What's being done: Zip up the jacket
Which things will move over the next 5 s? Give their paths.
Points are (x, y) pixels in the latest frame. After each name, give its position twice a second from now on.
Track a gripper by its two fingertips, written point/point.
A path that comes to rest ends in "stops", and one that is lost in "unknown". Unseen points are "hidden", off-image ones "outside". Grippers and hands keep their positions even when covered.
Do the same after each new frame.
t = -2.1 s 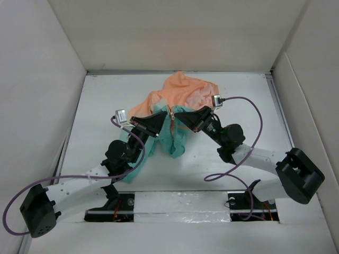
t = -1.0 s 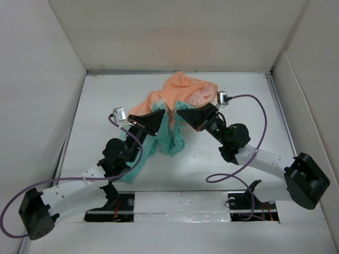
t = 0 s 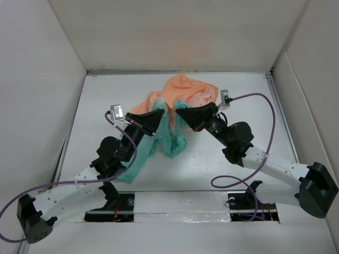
robot's left gripper: (161, 109)/(162, 109) (164, 109)/(165, 109) (163, 108)/(164, 108) (163, 108)/(164, 108) (164, 109)/(165, 109) (165, 109)/(166, 110) (165, 109)/(166, 110) (168, 112)/(169, 112) (161, 108)/(162, 108) (162, 109)/(163, 109) (163, 111)/(164, 111)
robot's right gripper: (177, 108)/(177, 108) (176, 109)/(176, 109) (176, 112)/(176, 112) (176, 112)/(176, 112) (176, 111)/(176, 111) (176, 111)/(176, 111) (176, 110)/(176, 110) (175, 112)/(175, 112) stops

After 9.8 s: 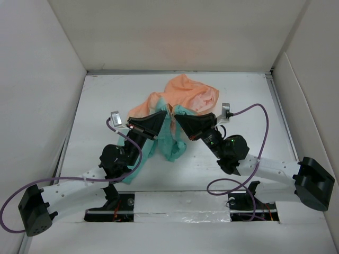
robot's left gripper: (164, 110)/(164, 110) (164, 110)/(164, 110) (164, 110)/(165, 110) (164, 110)/(165, 111) (165, 112)/(166, 112) (165, 112)/(166, 113) (166, 113)/(167, 113) (166, 115)/(167, 115) (166, 120)/(167, 120) (170, 131)/(171, 131) (169, 138)/(171, 139)
robot's right gripper: (176, 114)/(176, 114) (176, 114)/(176, 114) (177, 114)/(177, 114) (176, 114)/(176, 114) (176, 114)/(176, 114) (176, 113)/(176, 113) (175, 112)/(175, 112) (174, 112)/(174, 112) (172, 113)/(172, 113) (173, 126)/(173, 126) (172, 133)/(172, 133)

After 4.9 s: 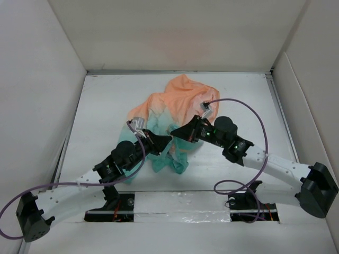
robot's left gripper: (170, 137)/(171, 137) (170, 142)/(171, 143) (172, 148)/(174, 148) (173, 148)/(175, 149) (175, 152)/(176, 153) stops
robot's right gripper: (171, 131)/(171, 131) (176, 138)/(176, 138) (179, 140)/(182, 141) (187, 161)/(191, 162) (191, 152)/(192, 151) (179, 165)/(181, 162) (180, 158)/(184, 154) (179, 157)/(182, 154) (179, 158)/(182, 155) (182, 155)/(182, 155) (182, 154)/(182, 154)

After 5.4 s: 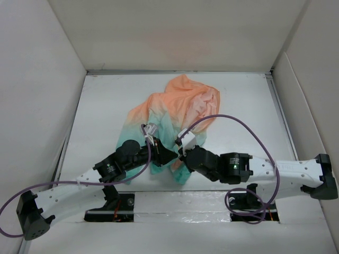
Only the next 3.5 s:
orange and teal jacket: (170, 128) (170, 128) (169, 128) (167, 129) (171, 119) (185, 113) (188, 132) (190, 132)
robot's left gripper: (176, 154)/(177, 154) (176, 154)/(177, 154) (175, 156)/(177, 157) (172, 151)/(173, 153) (126, 125)/(127, 127) (120, 121)/(122, 122) (103, 123)/(121, 119) (131, 113)/(153, 111)
robot's right gripper: (181, 154)/(181, 154) (181, 155)/(181, 155) (179, 146)/(179, 146) (184, 116)/(184, 116) (229, 54)/(229, 54) (255, 43)/(255, 43) (235, 81)/(241, 85) (259, 75)/(275, 79)

